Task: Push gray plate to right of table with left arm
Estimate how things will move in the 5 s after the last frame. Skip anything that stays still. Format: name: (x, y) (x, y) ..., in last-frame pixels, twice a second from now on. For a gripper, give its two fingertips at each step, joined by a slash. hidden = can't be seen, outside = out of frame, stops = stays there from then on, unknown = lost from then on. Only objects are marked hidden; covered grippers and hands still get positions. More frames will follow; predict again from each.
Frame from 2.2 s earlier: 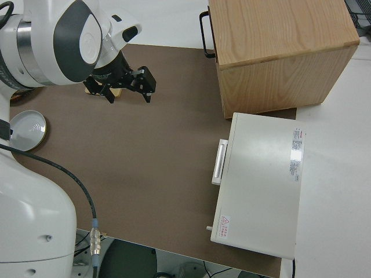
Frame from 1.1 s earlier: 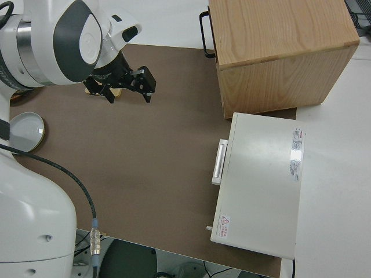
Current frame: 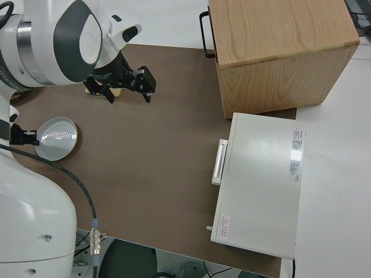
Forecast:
gray plate: (56, 139) (76, 146) (95, 154) (113, 160) (115, 161) (116, 161) stops
left gripper: (39, 142)/(38, 145) (58, 151)/(57, 154) (77, 160)/(75, 163) (94, 168)/(92, 171) (92, 162)/(81, 166) (89, 157)/(70, 162) (86, 153)/(61, 159) outside outside outside outside

